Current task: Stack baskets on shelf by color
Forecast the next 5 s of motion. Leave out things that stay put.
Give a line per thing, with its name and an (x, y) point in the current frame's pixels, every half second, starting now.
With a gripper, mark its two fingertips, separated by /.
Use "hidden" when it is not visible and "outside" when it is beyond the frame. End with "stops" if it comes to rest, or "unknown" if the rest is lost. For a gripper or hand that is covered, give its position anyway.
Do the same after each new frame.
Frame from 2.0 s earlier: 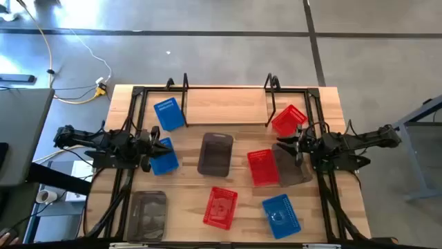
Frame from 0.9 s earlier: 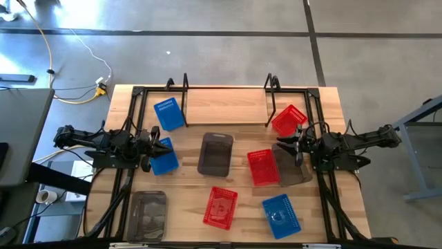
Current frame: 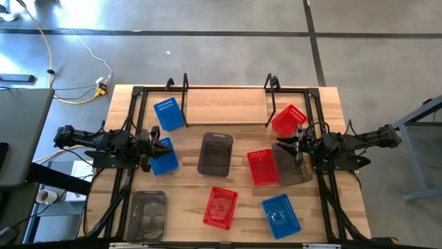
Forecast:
robot's right gripper: (277, 143)/(277, 140) (277, 143)/(277, 140) (277, 143)/(277, 140) (277, 143)/(277, 139) (280, 130)/(280, 129) (291, 118)/(290, 116) (281, 119)/(281, 116) (259, 131)/(259, 127) (235, 140)/(237, 133) (220, 165)/(220, 155) (219, 177)/(218, 168)

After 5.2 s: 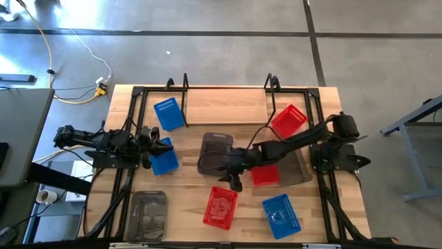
translucent gray container: (215, 155) (215, 155) (215, 155) (216, 154) (217, 153) (219, 142) (222, 123) (232, 102) (234, 95) (231, 102) (230, 102)
robot's right gripper: (218, 181)/(217, 172) (215, 182)/(214, 173) (216, 182)/(215, 173) (219, 178)/(219, 176) (220, 176)/(220, 176) (220, 171)/(220, 171) (225, 149)/(225, 149) (238, 127)/(238, 127) (241, 118)/(241, 118) (239, 123)/(239, 123) (238, 122)/(238, 122)

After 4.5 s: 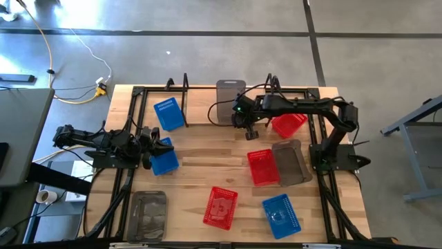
robot's left gripper: (174, 149)/(174, 149) (174, 149)/(174, 149) (174, 149)/(174, 149) (174, 149)/(174, 149) (174, 149)/(174, 149) (174, 149)/(174, 149) (174, 148)/(174, 150) (172, 145)/(171, 148) (170, 141)/(170, 145) (169, 158)/(169, 163) (168, 169)/(168, 175)
robot's right gripper: (239, 123)/(239, 123) (238, 122)/(238, 122) (237, 122)/(237, 120) (237, 119)/(236, 116) (237, 119)/(236, 116) (237, 117)/(236, 114) (232, 111)/(233, 108) (231, 115)/(232, 112) (234, 118)/(236, 115) (238, 119)/(239, 116) (238, 120)/(239, 117)

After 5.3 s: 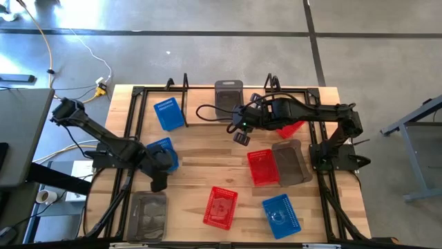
blue plastic basket: (162, 156) (162, 156) (164, 157) (179, 147) (194, 137) (196, 124) (197, 115) (198, 108) stops
robot's left gripper: (168, 170)/(169, 175) (167, 169)/(168, 174) (169, 172)/(169, 173) (183, 172)/(183, 172) (193, 154)/(193, 154) (195, 137)/(195, 137) (197, 130)/(197, 130) (196, 122)/(196, 122) (197, 122)/(197, 122) stops
robot's right gripper: (238, 120)/(239, 117) (237, 122)/(238, 119) (237, 122)/(238, 119) (237, 121)/(238, 118) (240, 111)/(242, 108) (241, 109)/(243, 106) (241, 109)/(243, 106) (242, 107)/(244, 104) (251, 89)/(253, 86) (260, 78)/(263, 76) (262, 76)/(265, 73)

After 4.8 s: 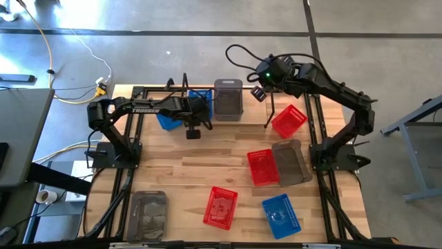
robot's left gripper: (199, 120)/(199, 120) (199, 119)/(199, 120) (199, 121)/(199, 125) (202, 115)/(202, 120) (201, 117)/(201, 122) (200, 117)/(201, 121) (205, 126)/(205, 131) (206, 124)/(206, 129) (205, 120)/(205, 125) (205, 123)/(205, 128) (201, 133)/(201, 138)
robot's right gripper: (262, 76)/(264, 74) (262, 76)/(265, 73) (262, 76)/(264, 73) (259, 80)/(262, 78) (259, 82)/(261, 80) (256, 97)/(258, 94) (253, 105)/(255, 102) (254, 105)/(256, 102) (256, 106)/(258, 103) (258, 119)/(260, 116) (262, 153)/(263, 150)

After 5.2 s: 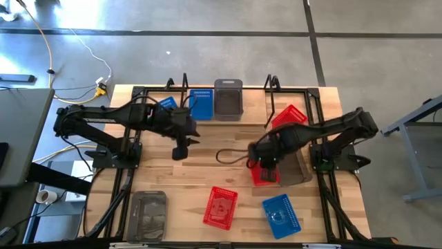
red plastic basket: (263, 167) (263, 167) (263, 167) (263, 167) (263, 167) (261, 169) (250, 168) (240, 147) (242, 121) (250, 106) (255, 101)
robot's left gripper: (200, 137)/(199, 142) (199, 142)/(199, 147) (198, 147)/(199, 152) (198, 147)/(199, 152) (199, 144)/(199, 149) (199, 143)/(199, 148) (199, 139)/(199, 144) (199, 129)/(200, 134) (199, 128)/(200, 133) (199, 119)/(201, 125) (198, 114)/(200, 119)
robot's right gripper: (262, 166)/(262, 163) (265, 183)/(265, 179) (265, 189)/(264, 182) (266, 189)/(265, 182) (266, 187)/(266, 184) (264, 186)/(264, 186) (252, 182)/(252, 182) (242, 160)/(242, 160) (242, 136)/(242, 136) (250, 121)/(250, 121) (256, 115)/(256, 115)

